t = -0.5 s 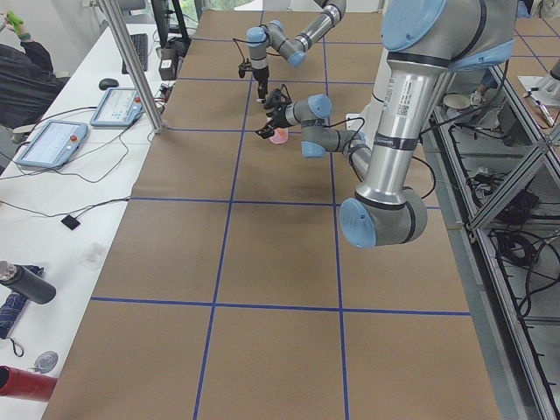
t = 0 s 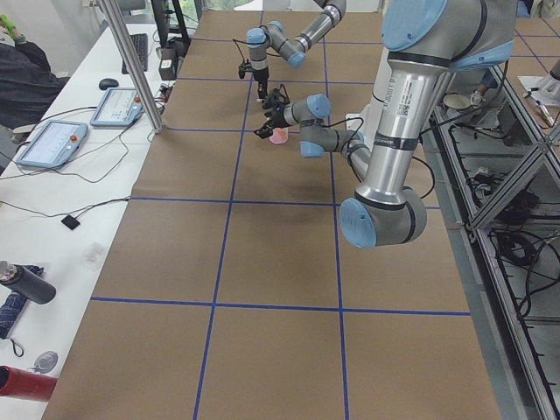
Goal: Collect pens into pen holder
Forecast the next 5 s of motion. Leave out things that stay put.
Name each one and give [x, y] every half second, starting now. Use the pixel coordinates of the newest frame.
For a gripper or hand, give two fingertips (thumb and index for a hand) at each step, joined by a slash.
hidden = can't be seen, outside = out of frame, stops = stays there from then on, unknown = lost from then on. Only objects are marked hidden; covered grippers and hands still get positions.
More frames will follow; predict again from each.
purple pen: [262, 101] [261, 99] [260, 97] [259, 95] [255, 88] [250, 82] [258, 92] [265, 103] [270, 113] [273, 119] [276, 123]
green-handled tool: [11, 29] [11, 29] [11, 30] [10, 31] [14, 37] [17, 43] [25, 45] [25, 42] [20, 39] stops
person's hand: [4, 30]/[3, 24] outside outside outside outside [22, 49]/[28, 53] [19, 43]/[22, 42] [14, 39]/[16, 36] [8, 36]/[10, 33] [7, 38]/[9, 34] [7, 41]/[9, 37]
robot's left gripper: [255, 133]/[265, 117] [255, 133]/[265, 117] [255, 134]/[264, 118] [254, 135]/[263, 119] [245, 148]/[255, 132] [236, 158]/[247, 142] [235, 168]/[244, 152] [234, 173]/[243, 157] [233, 174]/[242, 159] [232, 176]/[242, 160] [221, 181]/[231, 164]
robot's right gripper: [265, 106]/[267, 99] [266, 106]/[267, 100] [266, 106]/[266, 102] [262, 100]/[263, 98] [248, 79]/[248, 78] [243, 77]/[242, 77] [252, 91]/[251, 91] [263, 104]/[262, 103] [265, 114]/[263, 113] [271, 117]/[265, 114] [272, 104]/[265, 97]

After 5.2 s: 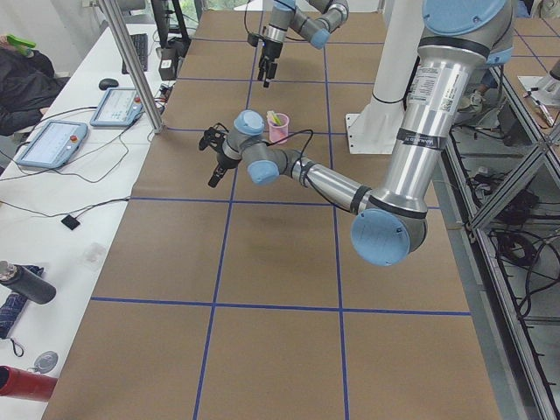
robot's left gripper: [211, 186]/[222, 169] [184, 198]/[201, 180] [171, 226]/[190, 203] [185, 258]/[201, 230] [194, 299]/[208, 269] [203, 291]/[214, 260] [211, 293]/[221, 262] [212, 295]/[222, 264] [213, 297]/[223, 266] [213, 301]/[223, 270] [216, 305]/[225, 274]
robot's right gripper: [265, 89]/[260, 83] [253, 49]/[253, 42] [256, 25]/[253, 17] [263, 17]/[261, 9] [268, 13]/[267, 5] [271, 8]/[272, 1] [278, 8]/[279, 1] stops

